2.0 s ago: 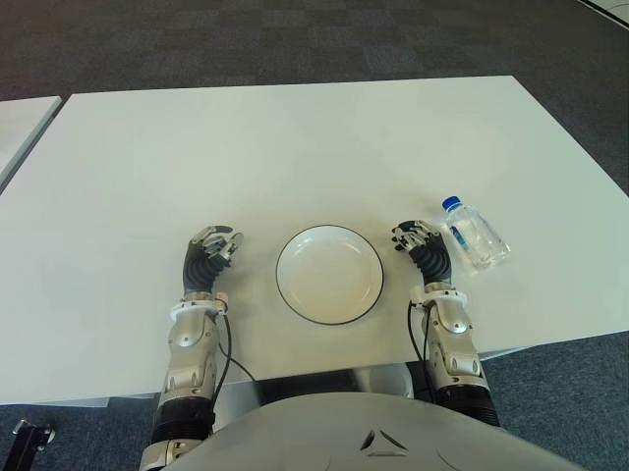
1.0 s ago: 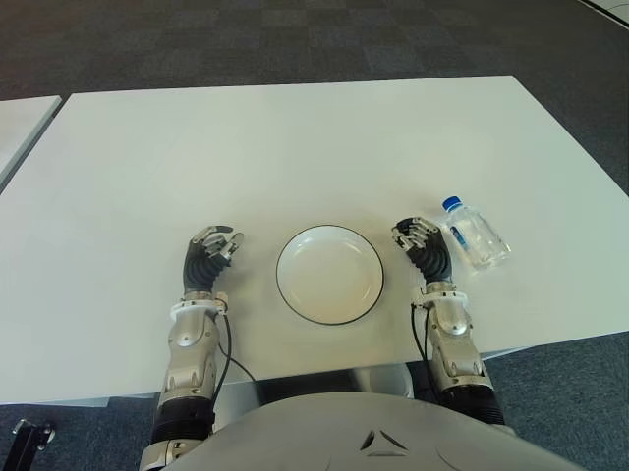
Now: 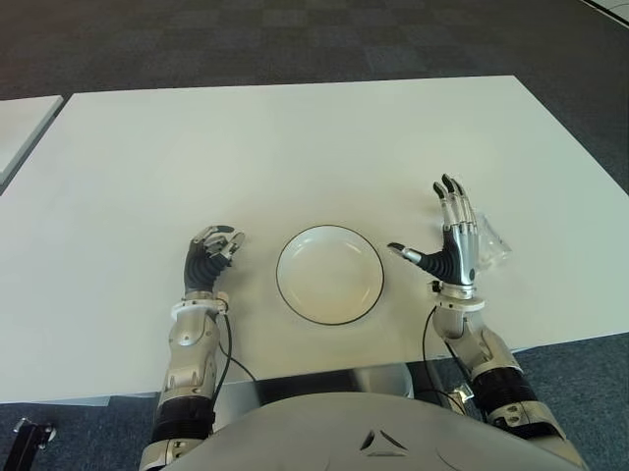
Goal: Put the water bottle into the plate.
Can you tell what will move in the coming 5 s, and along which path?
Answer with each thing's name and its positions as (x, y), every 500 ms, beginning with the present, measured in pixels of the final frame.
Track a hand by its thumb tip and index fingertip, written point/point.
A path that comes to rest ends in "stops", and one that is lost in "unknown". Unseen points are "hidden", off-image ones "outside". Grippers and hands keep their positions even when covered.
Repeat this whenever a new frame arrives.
clear water bottle with blue cap: (477, 235) (477, 235) (477, 235) (477, 235) (473, 225) (480, 201) (465, 195) (455, 195) (451, 195) (448, 195) (446, 194)
right robot hand: (388, 245)/(435, 184) (410, 235)/(469, 182) (447, 219)/(520, 187) (453, 219)/(518, 205) (455, 219)/(514, 203) (457, 203)/(508, 190) (437, 198)/(484, 183) (429, 203)/(475, 182) (429, 207)/(470, 182) (426, 209)/(465, 182) (426, 208)/(462, 183)

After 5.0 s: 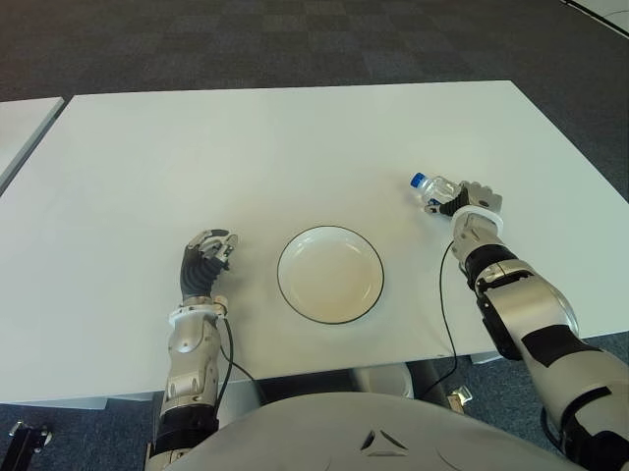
clear water bottle with blue cap: (446, 194) (442, 193) (436, 192) (429, 190) (434, 182) (437, 177) (423, 172) (415, 161) (400, 162) (372, 185) (342, 223)
right robot hand: (426, 208)/(462, 183) (423, 208)/(459, 183) (417, 205)/(454, 182) (411, 204)/(448, 182) (413, 188)/(445, 178) (419, 177)/(449, 174) (406, 176)/(437, 169) (396, 174)/(429, 154) (380, 186)/(411, 148) (354, 222)/(374, 160) (334, 260)/(337, 196)

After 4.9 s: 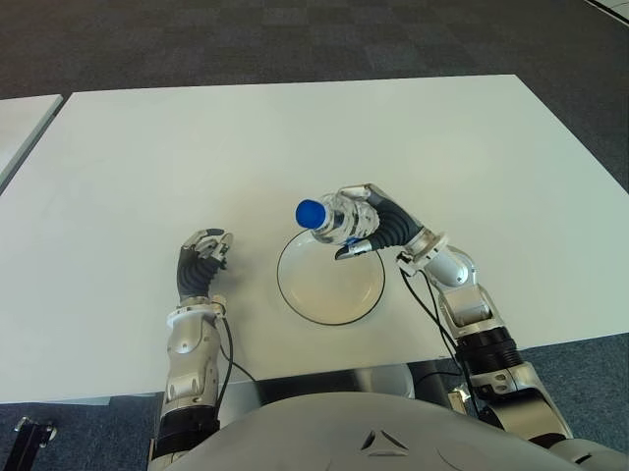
clear water bottle with blue cap: (344, 219) (332, 238) (325, 252) (328, 257) (331, 261) (333, 266) (332, 268) (332, 272) (339, 286) stops
right robot hand: (335, 256)/(339, 191) (328, 273)/(327, 213) (326, 284)/(321, 228) (330, 285)/(325, 233) (333, 288)/(326, 235) (335, 292)/(315, 235) (331, 295)/(310, 237) (320, 286)/(306, 233) (314, 275)/(303, 222) (320, 267)/(306, 208) (343, 249)/(339, 174)

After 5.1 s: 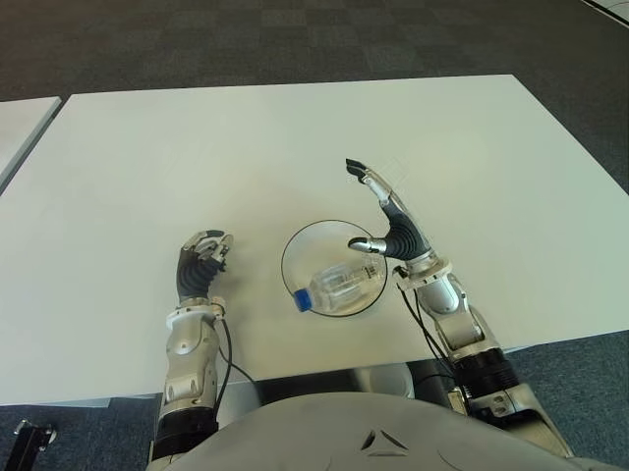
left robot hand: (231, 236)/(223, 234) (230, 236)/(222, 234) (231, 236)/(223, 234) (230, 236)/(222, 233) (229, 235)/(222, 233) (229, 235)/(222, 233) (229, 235)/(222, 233) (232, 236)/(225, 233) (237, 236)/(230, 234) (240, 236)/(233, 233) (245, 237)/(238, 233)
right robot hand: (349, 244)/(347, 167) (367, 228)/(377, 146) (430, 209)/(445, 152) (439, 215)/(449, 168) (433, 222)/(441, 184) (420, 229)/(431, 194) (408, 232)/(418, 204) (400, 230)/(409, 212) (398, 230)/(405, 213) (396, 231)/(400, 215) (395, 231)/(398, 217)

